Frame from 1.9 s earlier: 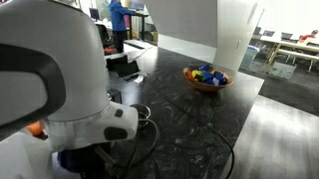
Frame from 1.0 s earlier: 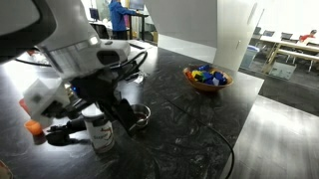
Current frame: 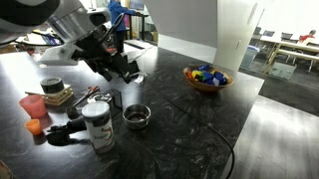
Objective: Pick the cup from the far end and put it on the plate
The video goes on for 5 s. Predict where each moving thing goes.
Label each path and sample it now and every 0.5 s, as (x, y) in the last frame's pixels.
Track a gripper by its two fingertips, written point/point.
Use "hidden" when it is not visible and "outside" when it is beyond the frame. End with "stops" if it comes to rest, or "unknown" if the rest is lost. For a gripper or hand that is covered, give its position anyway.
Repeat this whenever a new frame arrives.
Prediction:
gripper: (129, 81)/(111, 80) (117, 77)/(100, 75) (83, 76)/(68, 72) (82, 77)/(67, 73) (79, 83)/(68, 77) (60, 95)/(58, 84) (57, 95)/(56, 84) (60, 103)/(59, 91) (59, 111)/(59, 98) (64, 116)/(64, 104) (66, 116)/(65, 104)

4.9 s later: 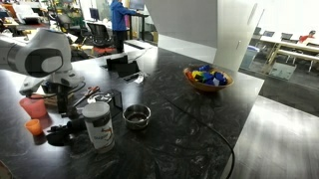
black measuring cup with long handle: (76, 112) (76, 112) (76, 112) (75, 110) (60, 93) (50, 72) (65, 67) (68, 67) (68, 63) (73, 58) (82, 58)
gripper: (65, 116)/(65, 104) (73, 117)/(71, 105) (73, 116)/(72, 109) (74, 113)/(73, 108) (54, 99)/(54, 93) (46, 78)/(46, 70) (62, 72)/(64, 64) (65, 72)/(68, 65) (63, 72)/(67, 64) (59, 57)/(67, 50) (74, 52)/(84, 48)

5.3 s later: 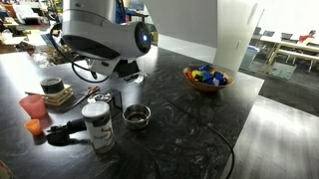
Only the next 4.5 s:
black measuring cup with long handle: (87, 62) (95, 78) (99, 83) (101, 86) (102, 90) (103, 93) stops
gripper: (77, 57)/(87, 53) (82, 71)/(93, 68) (85, 73)/(95, 69) (86, 76)/(95, 71) (87, 78)/(96, 73) (88, 80)/(98, 75) (86, 83)/(104, 73) (86, 82)/(104, 73) (85, 80)/(103, 70) (85, 80)/(103, 70)

